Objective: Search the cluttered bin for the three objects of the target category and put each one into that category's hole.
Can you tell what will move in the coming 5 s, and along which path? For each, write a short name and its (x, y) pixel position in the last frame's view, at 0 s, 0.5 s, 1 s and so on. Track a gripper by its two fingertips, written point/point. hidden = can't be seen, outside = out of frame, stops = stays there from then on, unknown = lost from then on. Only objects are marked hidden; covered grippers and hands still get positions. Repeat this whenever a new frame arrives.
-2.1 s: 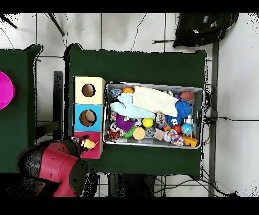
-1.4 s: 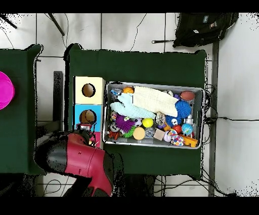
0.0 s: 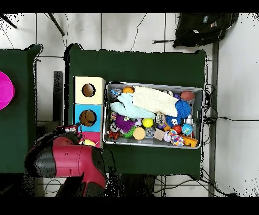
gripper: (84, 126)/(86, 135) (87, 130)/(87, 130) (88, 131)/(88, 131) (90, 132)/(90, 132) (95, 130)/(95, 130) (102, 133)/(102, 133) (105, 135)/(105, 135) (103, 137)/(103, 137) (99, 137)/(99, 137) (97, 135)/(97, 135) (100, 132)/(100, 132)

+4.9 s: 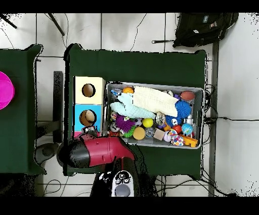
gripper: (98, 133)/(98, 133) (102, 133)/(102, 133) (102, 133)/(102, 133) (99, 134)/(99, 134) (93, 140)/(93, 140) (90, 144)/(90, 144) (90, 144)/(90, 144) (88, 141)/(88, 141) (89, 140)/(89, 140) (89, 140)/(89, 140) (92, 141)/(92, 141)

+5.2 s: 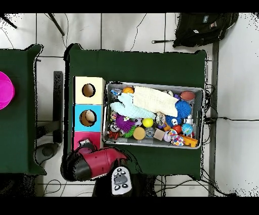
gripper: (93, 142)/(93, 142) (94, 145)/(94, 145) (92, 144)/(92, 144) (93, 144)/(93, 144) (99, 137)/(99, 137) (107, 125)/(107, 125) (121, 113)/(121, 113) (132, 109)/(132, 109) (136, 109)/(136, 110) (133, 105)/(136, 113) (136, 104)/(139, 112)

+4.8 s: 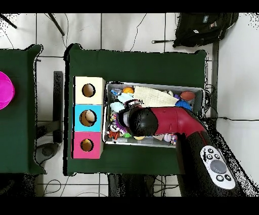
gripper: (135, 104)/(138, 112) (138, 103)/(140, 112) (143, 101)/(145, 110) (152, 100)/(154, 108) (158, 98)/(161, 106) (161, 96)/(165, 104) (156, 99)/(160, 106) (159, 103)/(164, 110) (168, 106)/(171, 113) (171, 110)/(174, 116) (169, 110)/(173, 116)

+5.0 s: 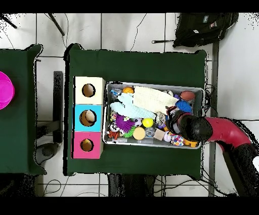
cream cloth: (155, 101) (155, 101) (155, 101) (155, 101) (155, 101) (153, 100) (146, 98) (143, 98) stops
light blue cloth: (129, 107) (129, 107) (129, 107) (129, 108) (129, 108) (128, 107) (125, 106) (123, 106) stops
gripper: (169, 110)/(173, 116) (166, 111)/(170, 117) (160, 112)/(164, 118) (156, 113)/(160, 119) (155, 113)/(159, 119) (152, 109)/(155, 115) (140, 103)/(144, 108) (136, 103)/(141, 108) (136, 103)/(140, 108) (137, 105)/(140, 108) (138, 109)/(138, 109)

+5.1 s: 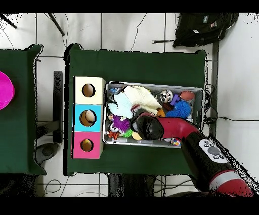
cream cloth: (142, 99) (138, 100) (134, 100) (137, 101) (142, 104) (151, 109) (163, 119) (174, 124) (173, 123) (170, 121) (170, 123)
light blue cloth: (122, 106) (119, 105) (116, 105) (119, 107) (123, 108) stops
gripper: (138, 109)/(138, 109) (134, 111)/(134, 111) (128, 110)/(128, 110) (133, 112)/(133, 112) (142, 115)/(142, 115) (157, 118)/(157, 118) (173, 125)/(173, 125) (184, 131)/(184, 131) (183, 130)/(183, 130) (177, 129)/(177, 129) (177, 133)/(177, 133)

